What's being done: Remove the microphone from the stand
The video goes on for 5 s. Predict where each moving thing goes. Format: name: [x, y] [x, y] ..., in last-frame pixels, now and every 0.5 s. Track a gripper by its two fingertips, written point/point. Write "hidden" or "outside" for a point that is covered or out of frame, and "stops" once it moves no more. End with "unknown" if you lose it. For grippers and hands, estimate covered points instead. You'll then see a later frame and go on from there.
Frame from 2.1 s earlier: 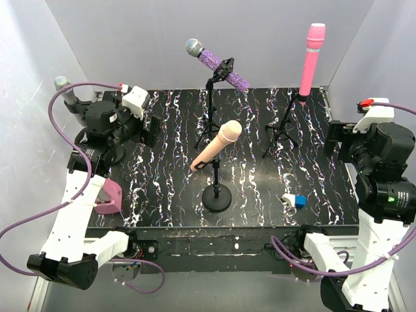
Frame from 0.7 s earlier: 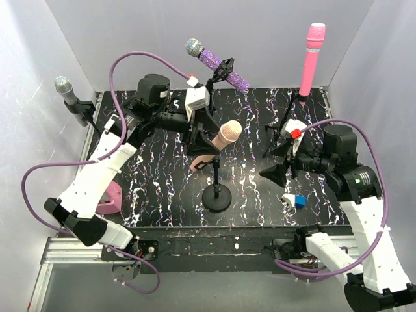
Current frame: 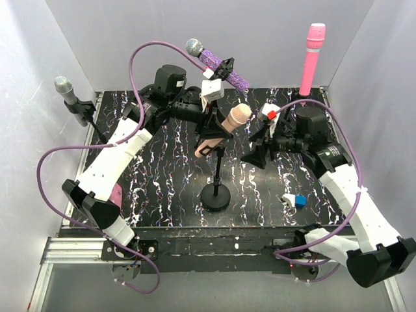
peach microphone: [224, 130] [222, 115] [215, 111] [214, 115] [216, 119] [216, 120] [219, 118] [209, 103] [191, 82] [196, 82] [210, 83]
black round-base microphone stand: [215, 181] [214, 172] [217, 166] [217, 169] [218, 170] [218, 171] [219, 171] [223, 166] [220, 159] stops
robot's left gripper: [231, 127]/[231, 135] [229, 111]/[230, 119] [221, 105]/[224, 113] [219, 110]/[221, 118] [221, 114]/[224, 122] [220, 112]/[225, 127] [225, 122]/[227, 129] [214, 100]/[217, 108] [190, 81]/[196, 90] [200, 83]/[206, 91] [218, 86]/[223, 92]
robot's right gripper: [240, 157]/[247, 140] [224, 148]/[230, 131] [214, 140]/[216, 130] [210, 143]/[213, 132] [214, 161]/[218, 145] [212, 154]/[213, 151] [214, 154]/[215, 152] [218, 150]/[219, 148] [213, 141]/[213, 139] [222, 139]/[229, 119] [212, 123]/[219, 106]

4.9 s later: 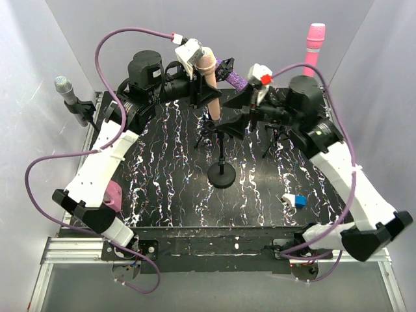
peach microphone: [209, 83] [220, 86] [243, 101] [295, 150] [324, 176] [326, 191] [323, 192] [319, 192] [318, 192] [324, 192] hidden
black round-base microphone stand: [220, 159] [220, 159] [220, 159] [220, 159] [220, 159] [220, 159] [220, 159] [220, 159] [217, 161] [199, 161] [196, 157]
robot's left gripper: [216, 86]/[222, 92] [223, 92]/[228, 97] [221, 83]/[234, 102] [214, 85]/[227, 111] [211, 92]/[224, 117] [208, 95]/[221, 120] [203, 113]/[213, 138] [218, 118]/[220, 138] [216, 129]/[217, 136] [185, 131]/[191, 135] [175, 129]/[183, 130]
robot's right gripper: [215, 124]/[222, 104] [209, 110]/[214, 101] [239, 110]/[244, 105] [292, 172]/[299, 167] [320, 189]/[328, 188] [322, 202]/[335, 203] [323, 183]/[343, 184] [288, 185]/[303, 173] [264, 172]/[275, 157] [228, 158]/[236, 150] [204, 158]/[211, 155]

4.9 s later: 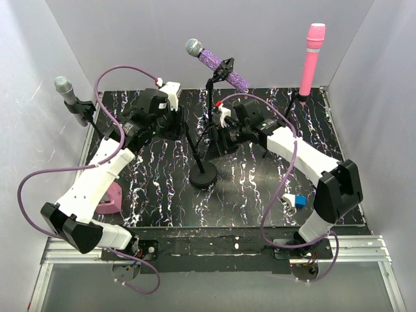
robot's right gripper: [205, 158]/[212, 155] [199, 156]/[204, 155] [198, 154]/[200, 154] [200, 158]/[201, 157] [203, 158]/[198, 141] [208, 158]/[214, 148] [202, 163]/[207, 163] [200, 161]/[205, 162] [200, 157]/[205, 159] [201, 157]/[203, 158] [198, 159]/[199, 156]

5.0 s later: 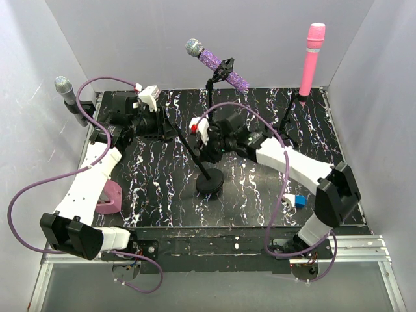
black round-base microphone stand: [196, 161] [196, 161] [198, 162] [198, 162] [198, 162] [198, 163] [197, 163] [197, 163] [198, 164] [198, 164] [203, 173]
robot's left gripper: [172, 133]/[178, 133] [171, 133]/[177, 133] [173, 136]/[179, 136] [174, 136]/[180, 136] [174, 136]/[180, 136] [174, 136]/[180, 136] [174, 136]/[180, 136] [172, 136]/[178, 136] [170, 133]/[176, 133] [176, 137]/[181, 138] [186, 138]/[190, 142]
robot's right gripper: [198, 159]/[199, 156] [198, 157]/[197, 155] [208, 152]/[213, 136] [206, 170]/[210, 169] [204, 161]/[208, 163] [202, 158]/[204, 159] [202, 158]/[202, 158] [198, 160]/[198, 160] [195, 155]/[195, 155] [221, 168]/[219, 156] [240, 174]/[242, 160]

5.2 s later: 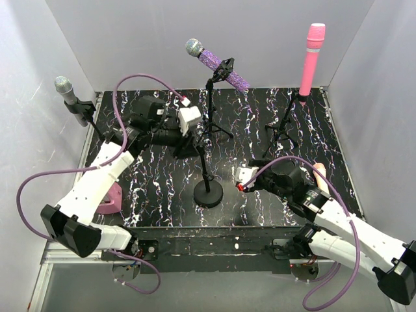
black round-base microphone stand: [205, 177] [205, 185] [205, 189] [207, 191] [211, 189] [219, 188] [224, 188] [224, 188] [225, 185] [219, 177] [178, 152]
robot's left gripper: [196, 147]/[199, 153] [197, 154]/[198, 169] [200, 158]/[200, 180] [212, 175]/[208, 192] [209, 172]/[208, 186] [196, 162]/[197, 164] [200, 156]/[202, 174] [225, 161]/[220, 180] [228, 178]/[226, 185] [215, 163]/[216, 170] [176, 141]/[179, 147]
robot's right gripper: [245, 174]/[249, 160] [246, 174]/[251, 161] [247, 176]/[251, 162] [250, 180]/[254, 167] [251, 179]/[256, 166] [250, 173]/[256, 160] [251, 172]/[257, 159] [265, 160]/[276, 149] [277, 151]/[291, 145] [279, 146]/[293, 140] [275, 139]/[288, 133]

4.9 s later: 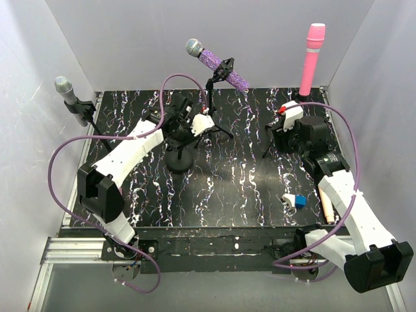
black round-base microphone stand: [179, 154] [169, 139] [168, 129] stops
purple glitter microphone: [216, 65] [216, 65] [216, 65] [216, 65] [216, 65] [216, 65] [216, 65] [212, 75] [209, 89] [215, 104] [223, 103]
black tripod microphone stand: [214, 106] [214, 106] [214, 106] [214, 106] [214, 106] [214, 106] [214, 106] [215, 112] [216, 122] [220, 139] [224, 145]
robot's left gripper: [178, 141]/[181, 147] [164, 125]/[169, 130] [155, 108]/[172, 118] [159, 94]/[180, 105] [170, 103]/[188, 117] [174, 104]/[190, 119] [174, 105]/[190, 120] [175, 106]/[190, 121] [175, 104]/[191, 120] [179, 107]/[195, 123] [191, 108]/[205, 123]
robot's right gripper: [275, 140]/[289, 134] [273, 139]/[286, 133] [261, 150]/[272, 141] [248, 98]/[263, 83] [238, 81]/[251, 67] [230, 86]/[239, 75] [228, 85]/[234, 77] [227, 87]/[231, 79] [228, 105]/[232, 96] [235, 124]/[238, 116] [238, 132]/[246, 117]

